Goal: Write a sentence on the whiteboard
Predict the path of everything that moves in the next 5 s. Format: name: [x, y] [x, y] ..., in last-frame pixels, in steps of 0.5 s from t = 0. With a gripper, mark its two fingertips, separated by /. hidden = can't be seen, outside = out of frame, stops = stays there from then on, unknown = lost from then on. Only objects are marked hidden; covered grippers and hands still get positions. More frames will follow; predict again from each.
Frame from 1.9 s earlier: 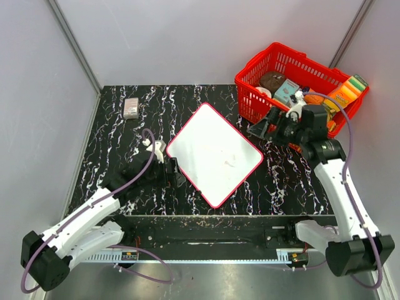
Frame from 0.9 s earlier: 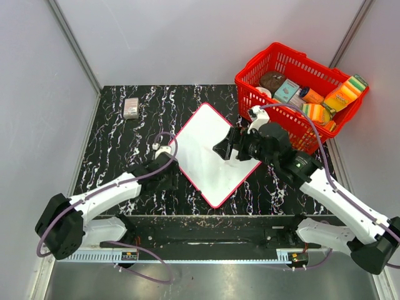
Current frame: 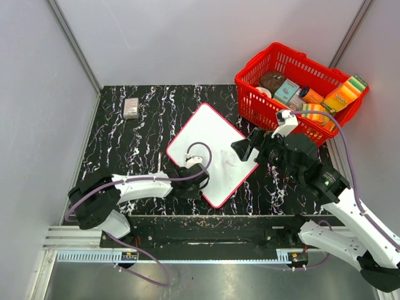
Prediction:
red-framed whiteboard: [214, 155] [217, 153] [220, 148] stops
white marker with red cap: [159, 170] [159, 170] [159, 170] [159, 170] [159, 170] [159, 170] [159, 170] [159, 169] [179, 163] [201, 162] [214, 169]
robot's left gripper: [195, 195]/[195, 195] [216, 194]/[216, 194] [237, 186]/[237, 186] [221, 182]/[238, 186] [182, 177]/[202, 179] [139, 183]/[159, 177] [149, 184]/[161, 182] [160, 180]/[160, 180] [164, 160]/[164, 160] [193, 179]/[193, 179] [205, 185]/[205, 185]
robot's right gripper: [233, 144]/[253, 143] [241, 143]/[260, 143] [252, 142]/[272, 144] [264, 142]/[283, 144] [262, 143]/[281, 145] [252, 148]/[271, 149] [250, 149]/[269, 149] [248, 151]/[267, 150] [230, 162]/[247, 155] [214, 165]/[225, 158] [217, 163]/[219, 161]

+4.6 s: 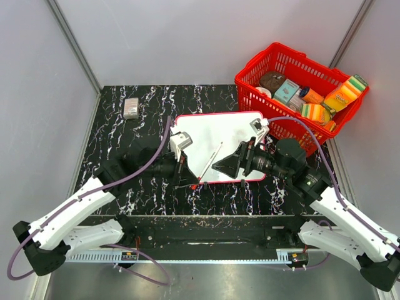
white marker with red cap: [208, 165] [216, 171] [235, 164] [249, 159] [261, 155] [259, 156] [257, 158] [233, 155] [208, 179] [207, 193] [210, 196]
robot's left gripper: [198, 180]/[198, 180] [206, 185]/[206, 186] [192, 162]/[208, 169] [228, 158]/[239, 162] [254, 153]/[262, 160] [258, 155]/[261, 159] [262, 157]/[262, 158] [246, 149]/[247, 150] [209, 182]/[210, 184] [211, 196]/[212, 197] [213, 199]/[213, 200]
robot's right gripper: [213, 165]/[223, 159] [219, 161]/[219, 161] [240, 156]/[240, 156] [265, 151]/[265, 151] [270, 152]/[270, 152] [269, 153]/[269, 153] [276, 148]/[266, 157] [261, 160]/[265, 168] [232, 178]/[245, 168] [223, 205]/[218, 190] [221, 207]/[217, 197]

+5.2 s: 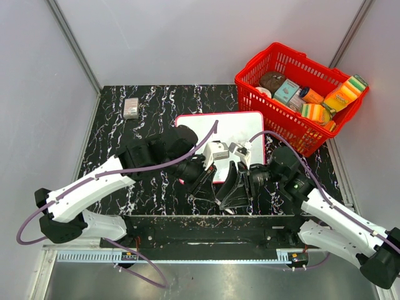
white marker with red cap: [211, 196] [214, 198] [215, 194] [228, 170] [245, 153] [253, 150] [241, 149] [218, 148] [213, 179] [216, 188] [219, 189]
robot's left gripper: [215, 198]/[215, 199] [216, 196]/[218, 202] [186, 156]/[202, 174] [174, 157]/[191, 166] [236, 167]/[248, 178] [248, 173]/[252, 178] [247, 173]/[248, 173] [213, 168]/[214, 168] [202, 200]/[202, 200] [206, 211]/[206, 211] [207, 207]/[207, 208]
robot's right gripper: [220, 207]/[215, 198] [216, 208]/[215, 208] [213, 203]/[213, 203] [215, 171]/[215, 171] [241, 153]/[241, 153] [244, 153]/[244, 153] [243, 154]/[245, 154] [226, 176]/[236, 168] [222, 191]/[226, 173] [220, 197]/[219, 182] [219, 195]/[217, 186]

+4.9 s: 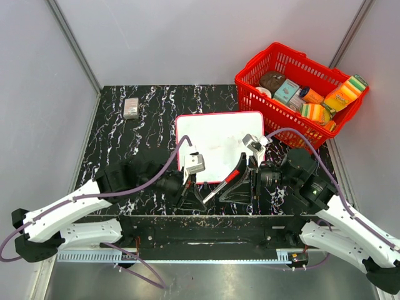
white marker with red cap: [218, 189] [220, 189] [221, 188] [221, 185] [225, 179] [224, 173] [220, 154] [223, 136] stops
robot's left gripper: [206, 208]/[206, 208] [208, 208]/[208, 208] [209, 209]/[209, 209] [208, 196]/[211, 216] [197, 176]/[211, 190] [181, 161]/[197, 165] [163, 145]/[177, 142] [163, 134]/[176, 131] [167, 136]/[179, 135] stops
robot's right gripper: [220, 198]/[218, 187] [218, 193]/[217, 187] [217, 190]/[217, 189] [217, 187]/[217, 186] [223, 178]/[223, 177] [223, 173]/[224, 173] [218, 154]/[219, 154] [222, 136]/[222, 136] stops

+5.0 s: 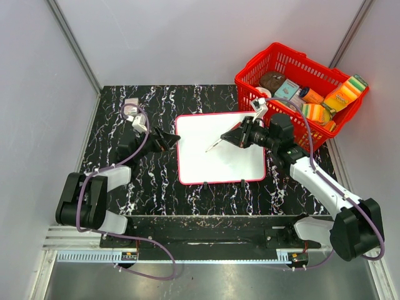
white marker with red cap: [224, 137] [224, 136] [224, 136] [224, 136] [225, 136] [226, 136] [226, 134] [225, 124] [222, 116] [221, 115] [220, 114]
robot's left gripper: [167, 138]/[179, 136] [168, 139]/[180, 138] [174, 140]/[184, 139] [182, 139]/[189, 139] [187, 140]/[189, 140] [190, 141]/[191, 141] [193, 142]/[193, 142] stops
robot's right gripper: [223, 136]/[223, 136] [223, 136]/[224, 136] [223, 136]/[224, 136] [223, 136]/[224, 136] [223, 136]/[224, 136] [225, 136]/[225, 136] [227, 132]/[228, 132] [218, 127]/[219, 127] [217, 116]/[218, 116] [215, 113]/[216, 113] [214, 114]/[215, 114]

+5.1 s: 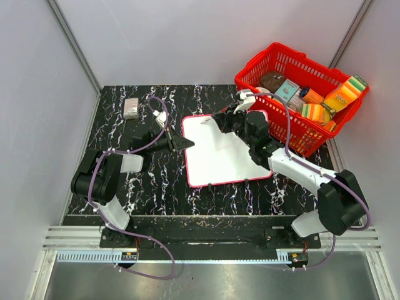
white marker with red cap: [219, 114] [220, 118] [221, 124] [220, 121] [220, 116] [220, 115] [219, 115] [220, 115] [220, 117] [220, 120] [220, 121]
robot's right gripper: [214, 114]/[215, 114] [215, 119]/[216, 119] [216, 125]/[217, 125] [216, 124]/[217, 124] [215, 114]/[216, 114] [215, 115]/[216, 115] [215, 115]/[216, 115] [216, 115]/[217, 114] [218, 117]/[219, 117] [215, 120]/[216, 120] [215, 123]/[216, 123]

